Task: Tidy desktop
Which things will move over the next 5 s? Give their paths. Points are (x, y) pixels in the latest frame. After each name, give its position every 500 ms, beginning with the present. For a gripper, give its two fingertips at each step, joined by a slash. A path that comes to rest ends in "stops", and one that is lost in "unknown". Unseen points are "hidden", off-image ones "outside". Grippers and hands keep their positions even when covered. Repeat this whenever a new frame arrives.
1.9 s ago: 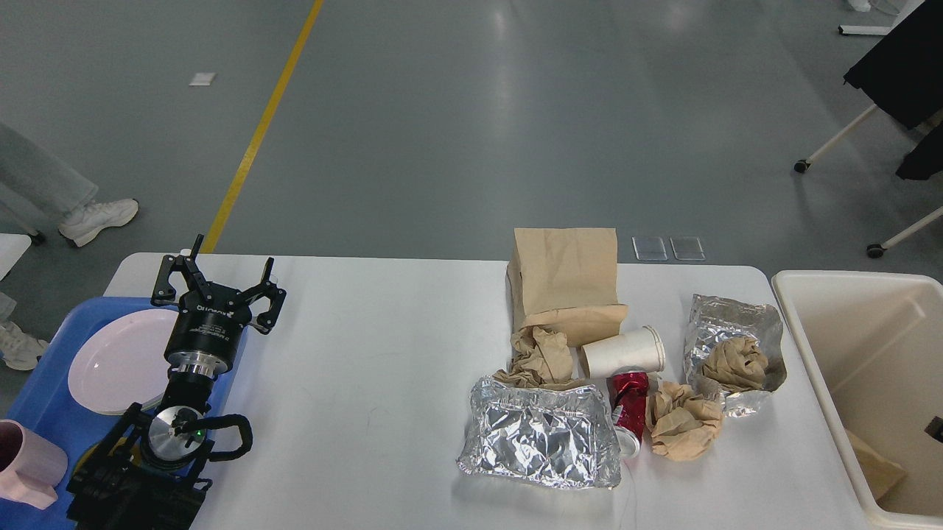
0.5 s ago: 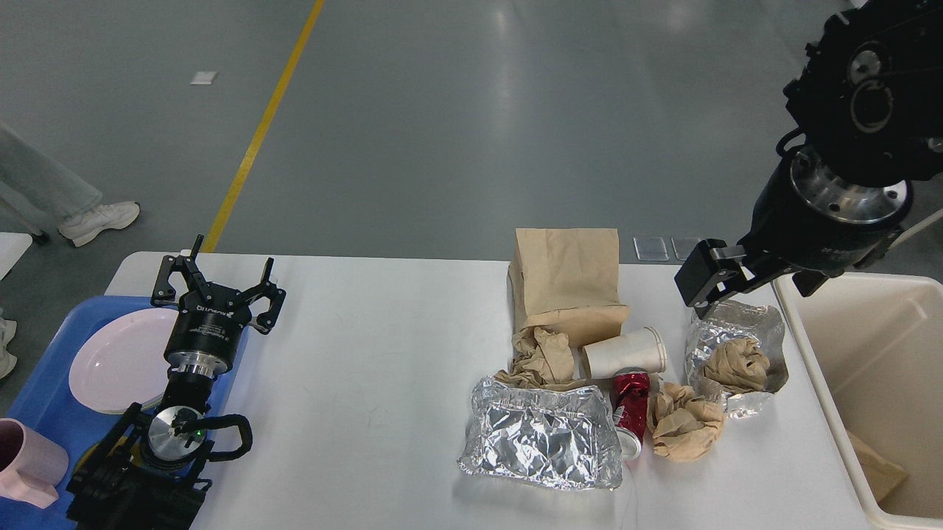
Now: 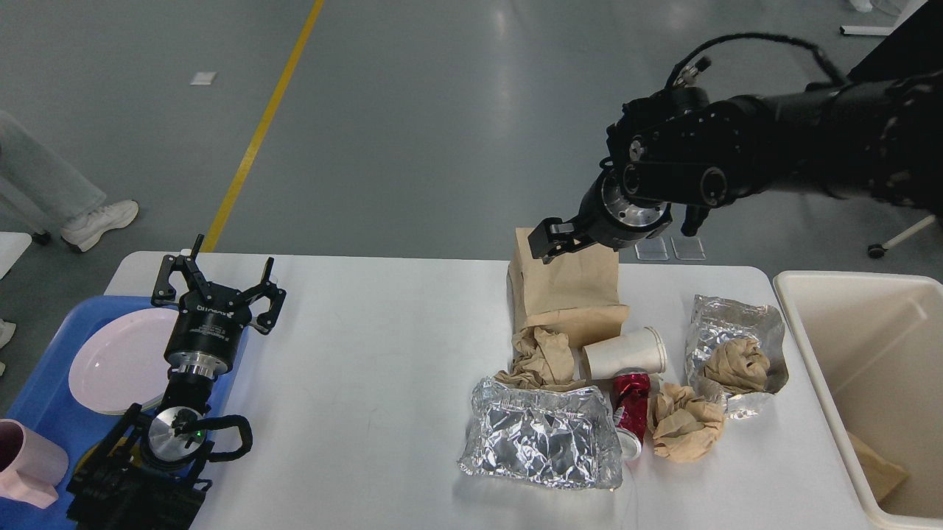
brown paper bag: (566, 287) (566, 287) (570, 290) (582, 291) (586, 292) (588, 243) (629, 199) (748, 244) (866, 289) (933, 359) (917, 410)
white paper cup: (623, 353) (623, 353) hidden hidden hidden (623, 353) (609, 324) (613, 331) (617, 339) (625, 354) (620, 347)
robot's right gripper: (547, 257)/(612, 244) (505, 291)/(558, 287) (519, 321)/(569, 319) (556, 327)/(556, 327) (555, 323)/(555, 323) (556, 280)/(556, 280) (608, 225)/(608, 225) (740, 269)/(740, 269) (828, 280)/(828, 280) outside (913, 439)/(913, 439)

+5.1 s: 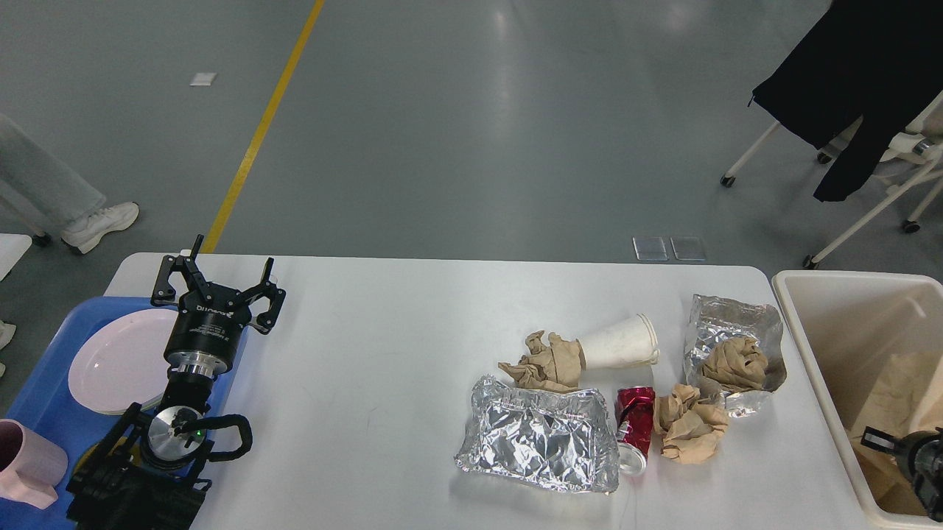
brown paper bag: (911, 420) (900, 425) (870, 412) (872, 415) (869, 414) (869, 414) (869, 414) (869, 414) (869, 414) hidden hidden
robot's right gripper: (899, 445)/(899, 445) (865, 447)/(913, 466) (856, 426)/(925, 450) (903, 410)/outside (870, 338)/outside (718, 344)/(804, 331) (673, 342)/(754, 326) (499, 439)/(546, 391) (481, 510)/(507, 449) (513, 500)/(530, 462) (534, 494)/(534, 494)

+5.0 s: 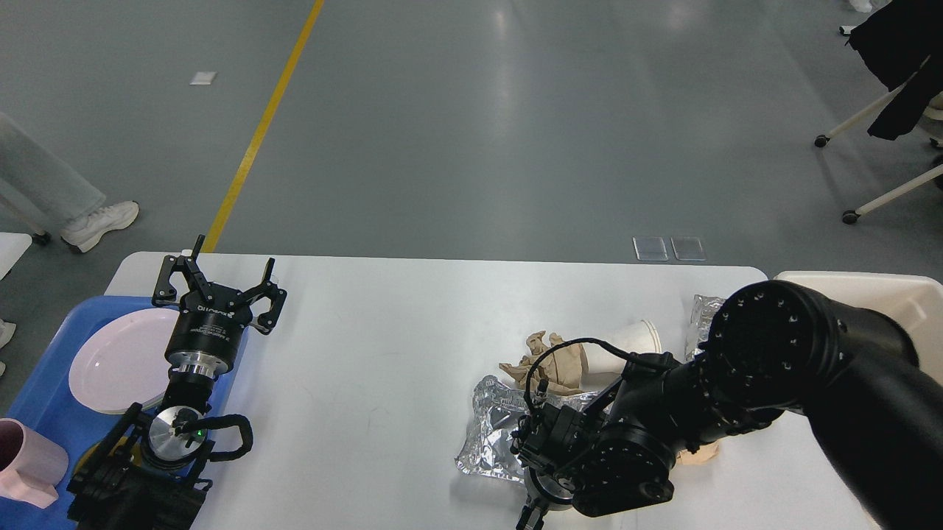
brown paper bag: hidden hidden (869, 414) (869, 414) (869, 414) (869, 414) (869, 414) (869, 414) (864, 412) (854, 396) (852, 389)
large crinkled foil tray: (539, 439) (547, 448) (567, 406) (683, 314) (793, 281) hidden (941, 414) (930, 431) (911, 438) (899, 462) (896, 465)
robot's right gripper: (534, 494)/(534, 494) (530, 498)/(530, 498) (526, 448)/(526, 448) (606, 335)/(606, 335) (733, 292)/(733, 292) (918, 328)/(918, 328) (931, 400)/(931, 400) (892, 422)/(892, 422) (859, 404)/(924, 432) (860, 399)/(925, 427) (891, 369)/outside

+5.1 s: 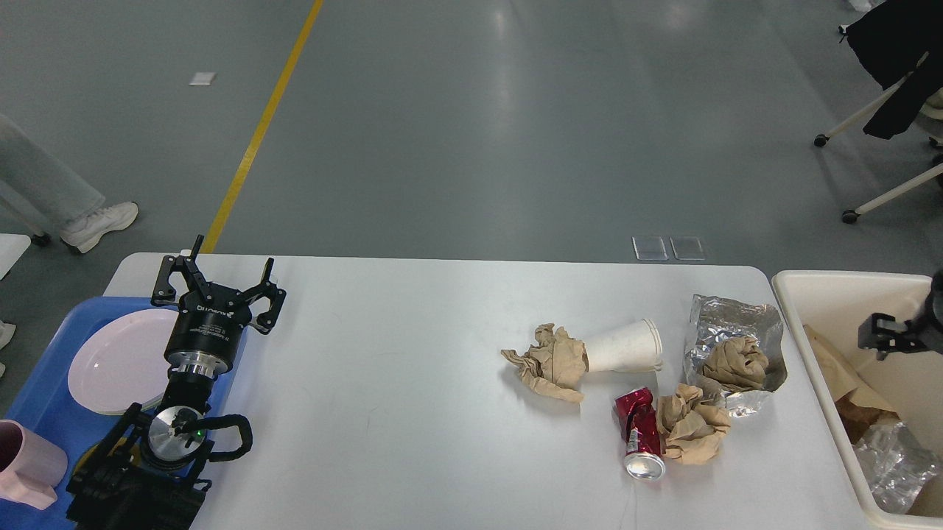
small open foil container: (734, 352) (734, 352) (734, 352) (734, 352) (734, 352) (734, 352) (731, 353) (735, 356) (741, 344) (773, 324) (801, 309)
crumpled brown paper wad: (735, 364) (735, 364) (735, 364) (735, 364) (735, 364) (735, 364) (733, 368) (742, 380) (752, 374) (789, 351) (824, 334)
crumpled brown paper ball: (693, 425) (693, 425) (693, 425) (693, 425) (693, 425) (693, 425) (693, 425) (699, 439) (704, 448) stops
robot's right gripper: (886, 361)/outside (800, 343)/(896, 328) (745, 337)/(833, 330) (701, 336)/(754, 388) (723, 374)/(751, 430) (745, 389)/(769, 438) (720, 395)/(737, 436) (734, 417)/(734, 417) (737, 413)/(737, 413) (787, 392)/(787, 392) (824, 389)/(824, 389)

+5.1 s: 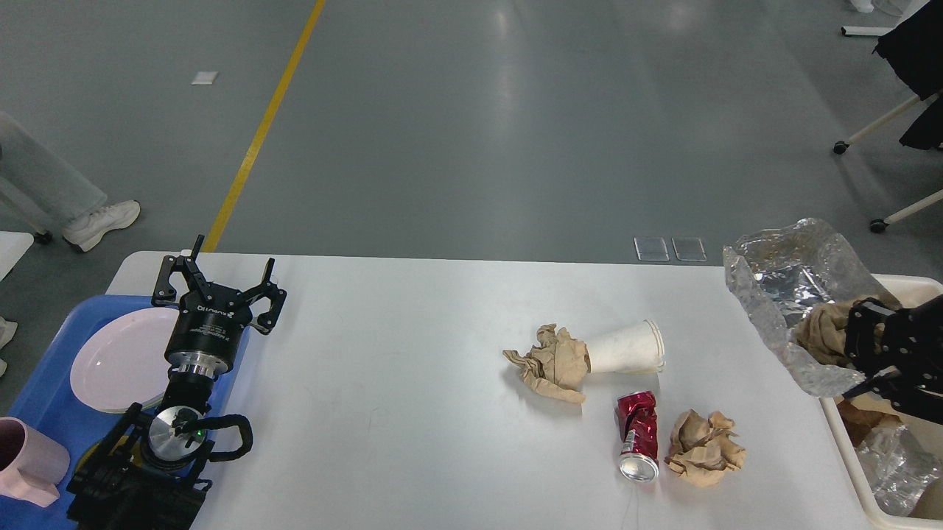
small open foil container: (806, 306) (927, 363) (910, 393) (899, 402) (894, 416) (890, 461) stops
crumpled brown paper wad: (830, 331) (939, 395) (930, 428) (923, 432) (922, 433) hidden hidden hidden hidden hidden hidden
robot's right gripper: (830, 386)/(830, 386) outside outside (935, 472)/(935, 472) (928, 445)/outside outside (928, 368)/outside (798, 267)/(884, 245) (705, 353)/(792, 342) (680, 390)/(753, 384) (659, 429)/(722, 433)

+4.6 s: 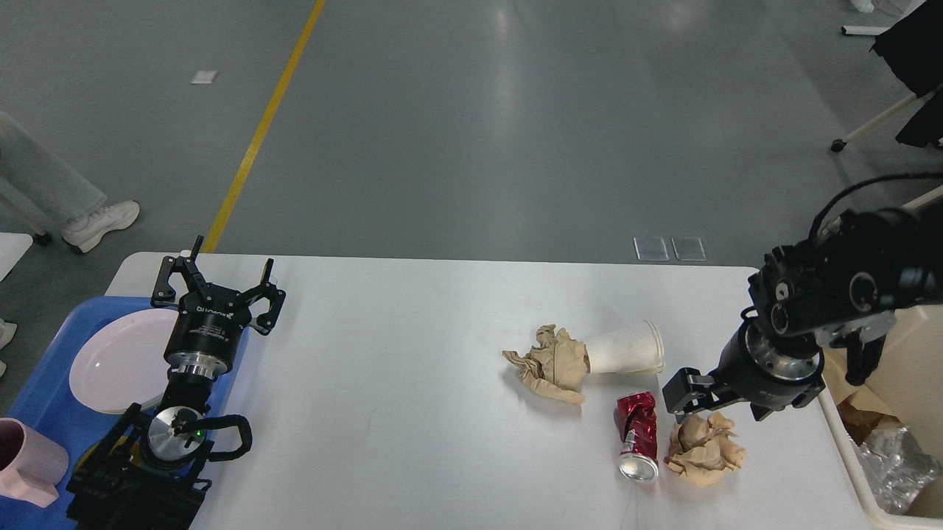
crumpled brown paper ball: (704, 448) (702, 457) (703, 469) (707, 475) (732, 438) (786, 394) hidden hidden hidden hidden hidden
robot's right gripper: (672, 416)/(741, 413) (658, 443)/(719, 448) (680, 449)/(692, 450) (692, 458)/(692, 458) (700, 441)/(700, 441) (763, 364)/(763, 364) (896, 353)/(896, 353) outside (911, 438)/(911, 438) (879, 440)/outside (885, 437)/outside

